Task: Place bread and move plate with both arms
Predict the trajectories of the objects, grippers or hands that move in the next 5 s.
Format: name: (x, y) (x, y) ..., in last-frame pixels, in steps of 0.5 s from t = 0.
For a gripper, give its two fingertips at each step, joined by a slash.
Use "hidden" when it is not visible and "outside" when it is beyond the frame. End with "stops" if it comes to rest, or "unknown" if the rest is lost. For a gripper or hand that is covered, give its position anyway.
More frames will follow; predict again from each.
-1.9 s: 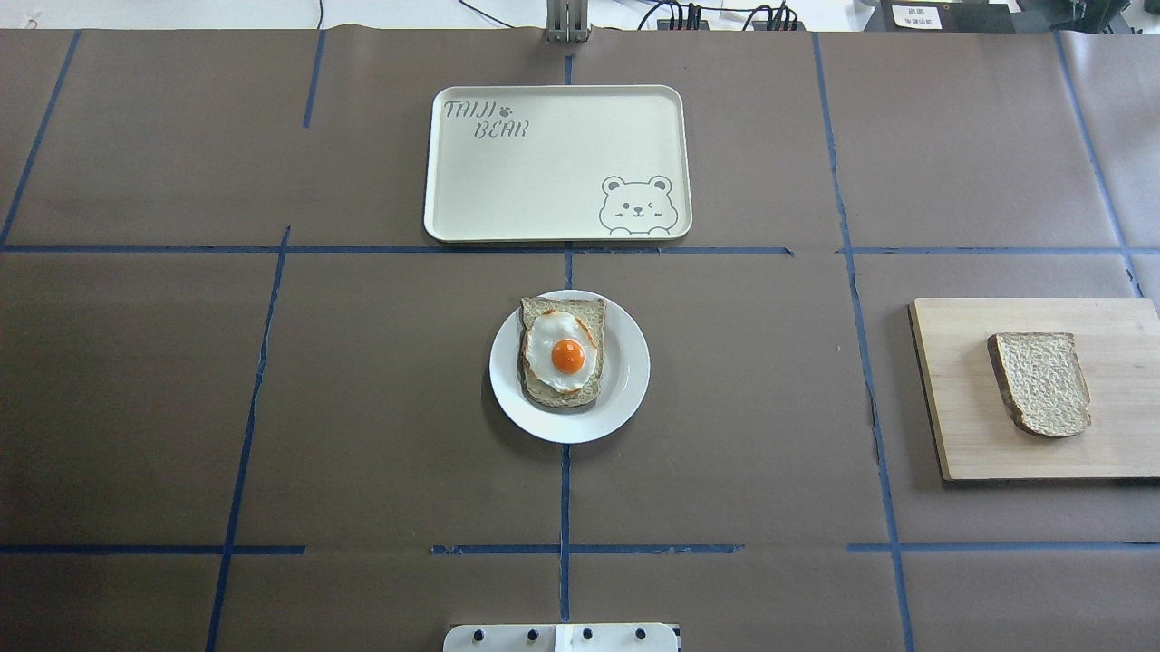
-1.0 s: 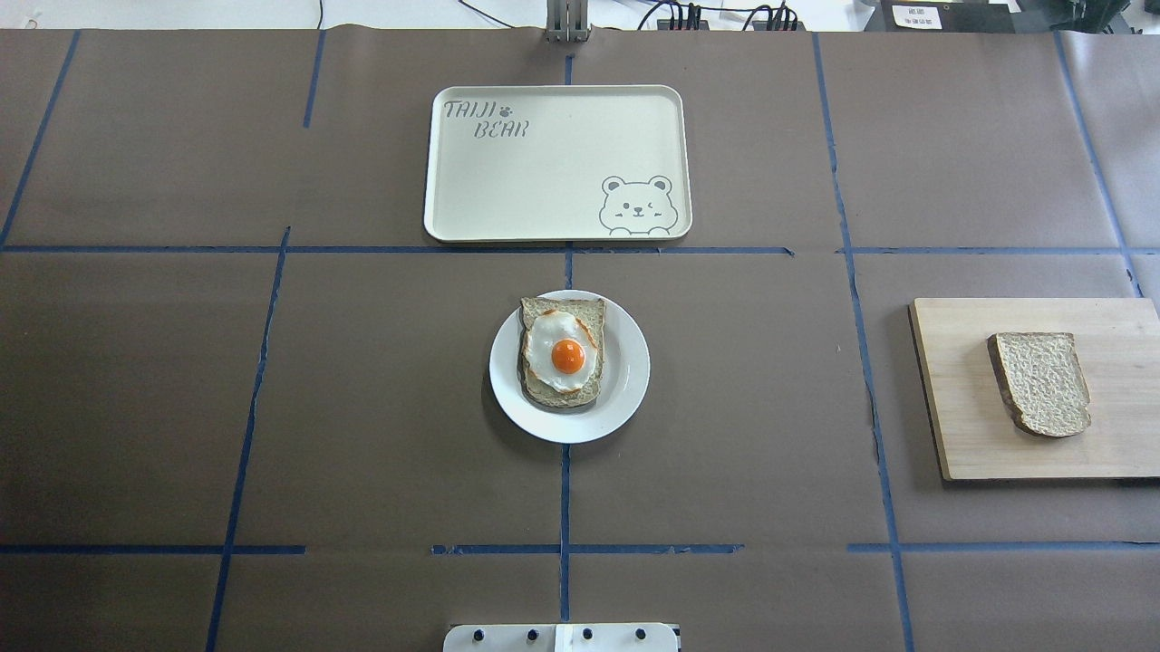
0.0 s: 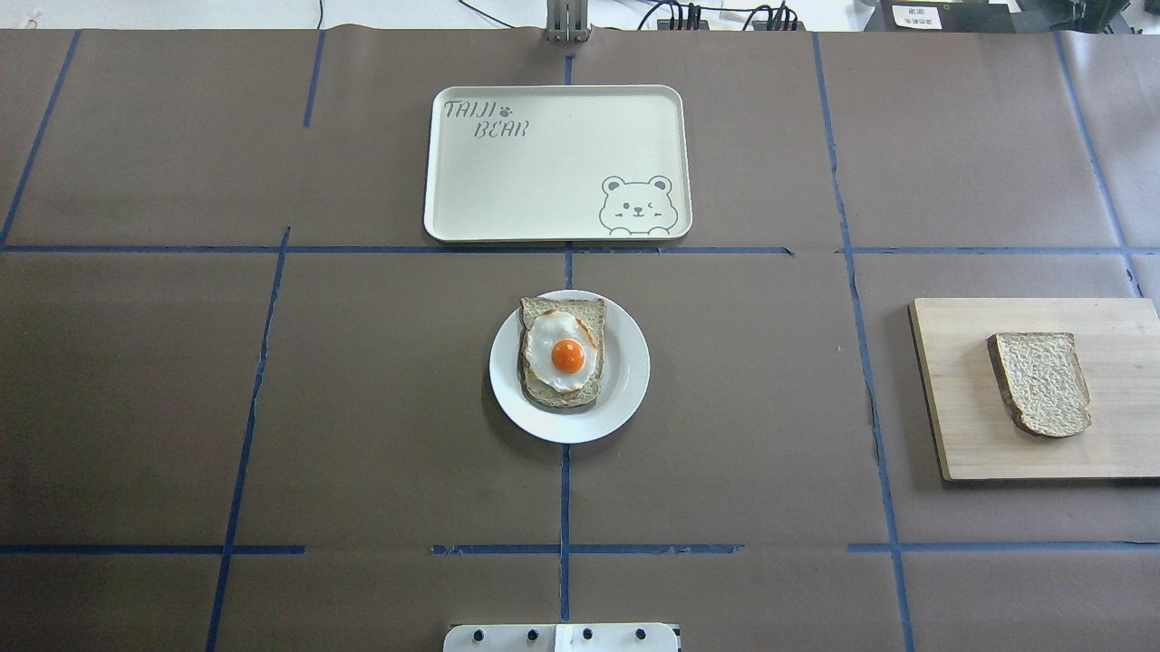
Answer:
robot's right gripper: outside outside outside outside (1123, 334)/outside (1077, 352)/(1139, 357) (1066, 366)/(1119, 370) (1065, 372)/(1113, 375) (1058, 370)/(1105, 373) (1056, 371)/(1099, 373) (1069, 372)/(1079, 372)

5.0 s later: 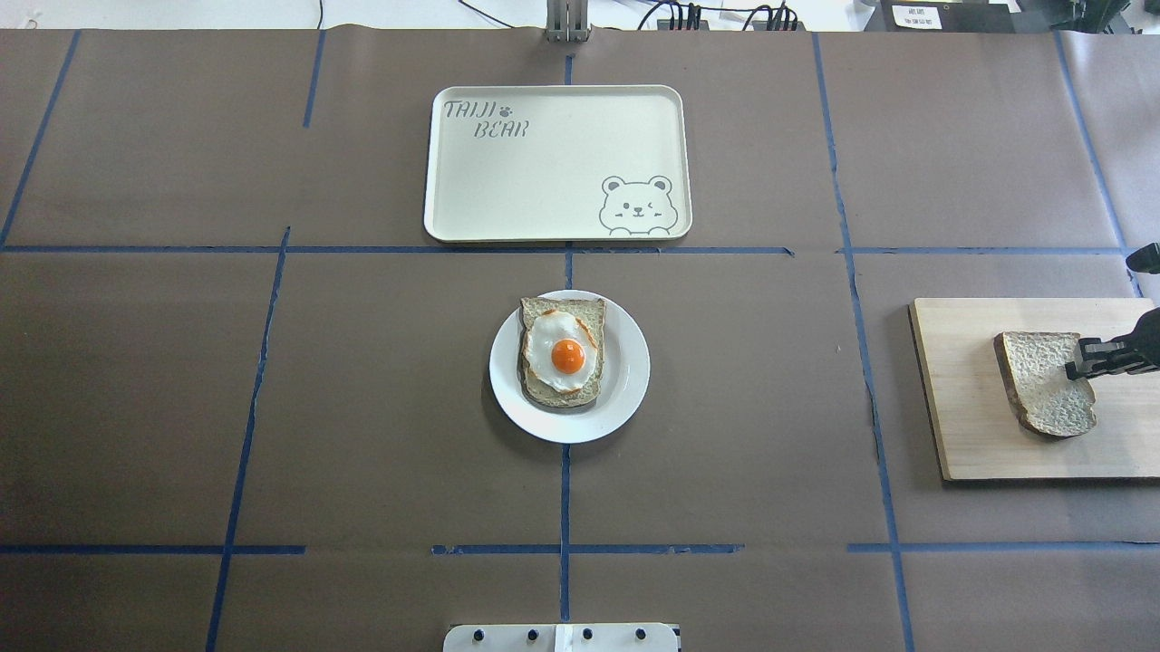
plain bread slice: (1046, 382) (1038, 380) (1019, 360) (972, 307) (789, 280) (636, 307) (570, 348) (571, 364) stops
robot's right gripper: (1069, 372)/(1079, 372) (1070, 369)/(1073, 369) (1057, 350)/(1059, 349) (1022, 298)/(1024, 298) (845, 239)/(847, 240) (646, 307)/(648, 308) (604, 346)/(606, 346) (607, 359)/(609, 359) (596, 347)/(617, 354) (613, 271)/(671, 296) (724, 220)/(795, 231)

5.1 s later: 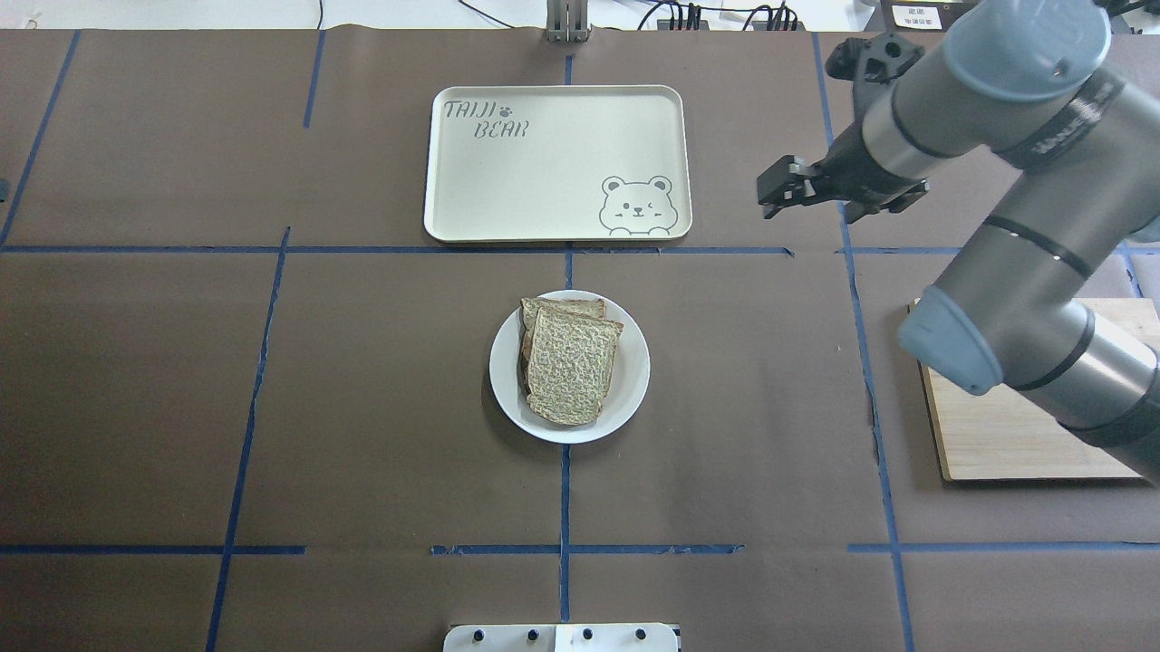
robot's left gripper: outside (153, 226)/(210, 195) (330, 291)/(372, 249) (425, 338)/(452, 300) (460, 366)/(481, 341) (478, 380)/(497, 358) (495, 397)/(515, 377) (507, 408)/(524, 391) (513, 405)/(526, 393) (516, 405)/(529, 392) (524, 399)/(532, 391)
robot's right gripper: (759, 214)/(833, 219) (928, 208)/(1003, 192) (1075, 224)/(1143, 203) (1144, 232)/outside (1153, 234)/outside (1154, 235)/outside (1157, 234)/outside outside outside outside outside

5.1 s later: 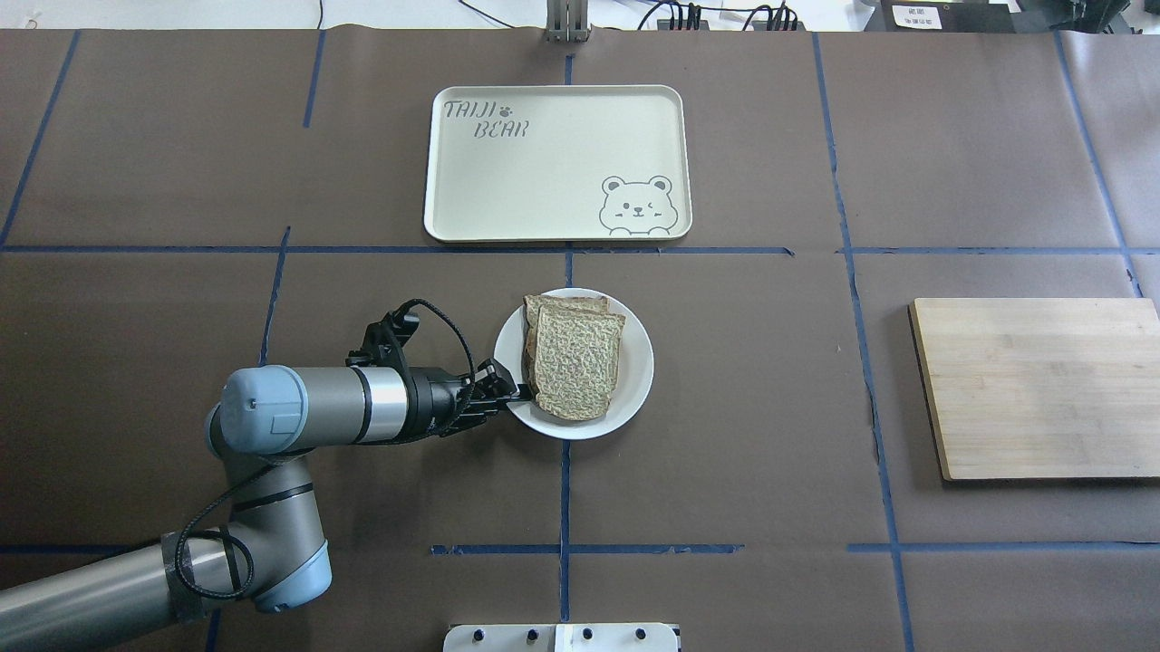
plain bread slice: (578, 362) (600, 343) (604, 298) (579, 198) (571, 133) (570, 130) (568, 137) stops
round white plate: (575, 362) (586, 351) (591, 313) (574, 216) (564, 149) (563, 147) (560, 155) stops
bread slice with egg topping: (565, 350) (577, 336) (579, 298) (556, 207) (548, 144) stops
fried egg: hidden (582, 333) (582, 296) (557, 203) (552, 140) stops
robot's left gripper: (526, 396)/(531, 391) (541, 380)/(543, 378) (550, 346)/(551, 343) (543, 257)/(543, 254) (546, 179)/(547, 176) (547, 186)/(548, 182) (522, 194)/(537, 157) (419, 209)/(461, 160) (238, 218)/(314, 199) (3, 228)/(95, 237) outside

